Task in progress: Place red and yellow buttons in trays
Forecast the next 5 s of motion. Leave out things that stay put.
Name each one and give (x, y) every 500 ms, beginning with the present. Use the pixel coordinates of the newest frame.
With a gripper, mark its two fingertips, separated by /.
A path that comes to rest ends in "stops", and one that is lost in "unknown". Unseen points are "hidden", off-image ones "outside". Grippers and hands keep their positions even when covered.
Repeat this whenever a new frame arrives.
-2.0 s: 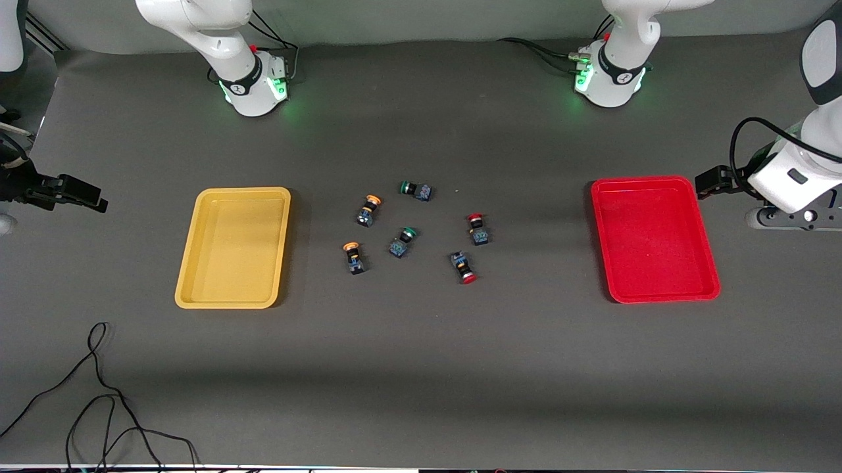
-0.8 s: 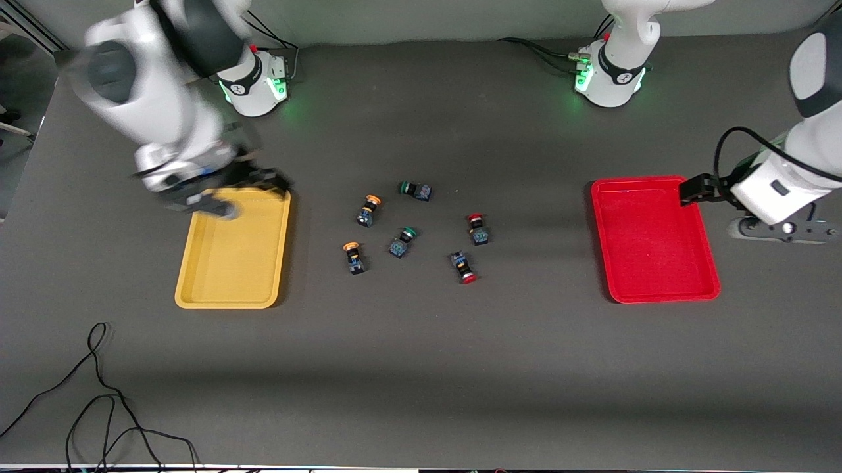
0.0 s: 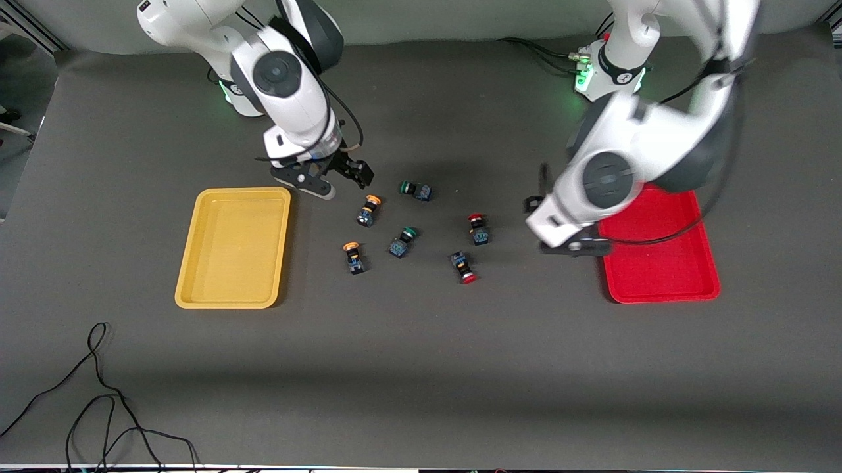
yellow push button: (368, 210) (368, 210) (362, 208) (352, 203) (320, 205) (193, 234) (200, 251) (214, 262) stops
red push button: (478, 229) hidden hidden hidden hidden hidden (631, 233) stops
robot's left gripper: (537, 211)/(579, 211) (475, 223)/(510, 219) (467, 229)/(496, 225) (475, 232)/(489, 230) (544, 227)/(561, 225) (641, 227)/(659, 227) (627, 231)/(643, 232) (618, 226)/(655, 228) (520, 239)/(558, 232) (451, 273)/(482, 257) (452, 276)/(479, 265)
robot's right gripper: (328, 173)/(363, 186) (341, 200)/(371, 213) (347, 210)/(372, 222) (357, 216)/(367, 220) (315, 217)/(328, 220) (185, 251)/(200, 251) (199, 263)/(211, 262) (197, 272)/(218, 271) (172, 270)/(210, 270) (258, 249)/(297, 255) (330, 241)/(368, 247)

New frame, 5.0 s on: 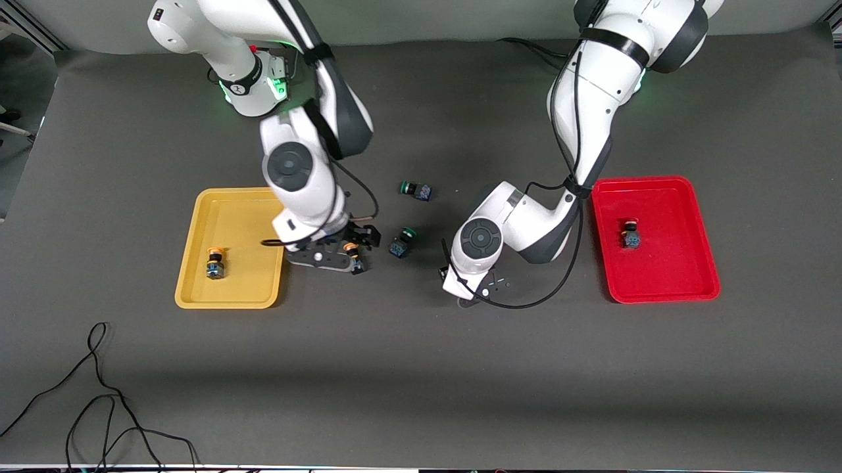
yellow push button: (354, 258) (354, 258) (354, 258) (351, 257) (322, 254) (249, 262) (247, 262) (262, 259) stops
robot's left gripper: (452, 276)/(479, 265) (470, 270)/(481, 266) (585, 245)/(600, 242) (682, 265)/(697, 265) (678, 266)/(691, 265) (676, 255)/(716, 253) (690, 240)/(738, 236) (699, 223)/(754, 222) (702, 202)/(757, 200) stops
robot's right gripper: (330, 242)/(368, 247) (335, 260)/(369, 263) (343, 262)/(375, 261) (351, 266)/(362, 265) (322, 257)/(335, 257) (241, 265)/(255, 264) (246, 264)/(257, 264) (239, 267)/(267, 266) (194, 259)/(234, 260) (142, 244)/(188, 247) (96, 229)/(141, 234)

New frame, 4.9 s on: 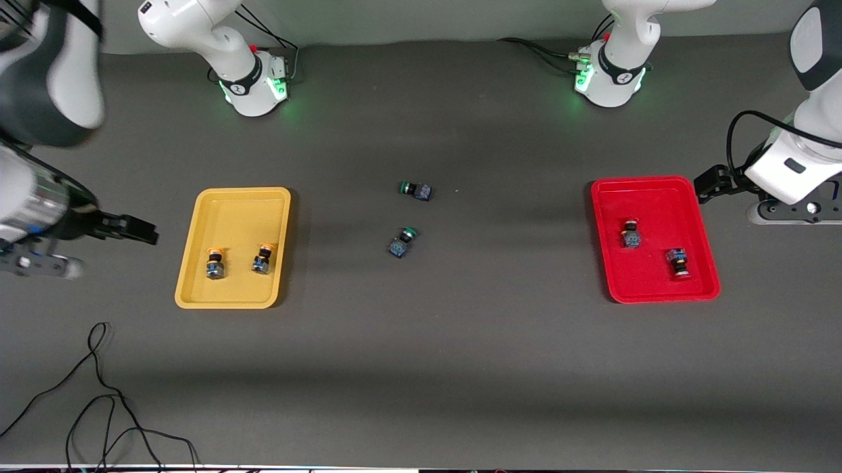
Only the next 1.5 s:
robot's right gripper: (109, 235)/(155, 240) (89, 218)/(132, 222) (77, 210)/(120, 214) (70, 201)/(116, 206)

